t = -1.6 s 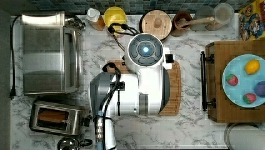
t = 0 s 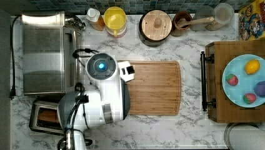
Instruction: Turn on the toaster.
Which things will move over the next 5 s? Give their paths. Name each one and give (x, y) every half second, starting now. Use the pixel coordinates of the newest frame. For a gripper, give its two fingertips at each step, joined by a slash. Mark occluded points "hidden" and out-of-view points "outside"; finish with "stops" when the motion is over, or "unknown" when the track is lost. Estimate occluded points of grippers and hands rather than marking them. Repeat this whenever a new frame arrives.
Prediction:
gripper: (113, 87)/(110, 85) (105, 103)/(101, 101) (97, 110)/(93, 109) (97, 117)/(93, 116) (93, 121)/(89, 121) (86, 124)/(82, 124) (84, 123)/(80, 122) (87, 120)/(84, 119) (89, 120)/(85, 119) (90, 119)/(86, 119) (91, 121)/(87, 120)

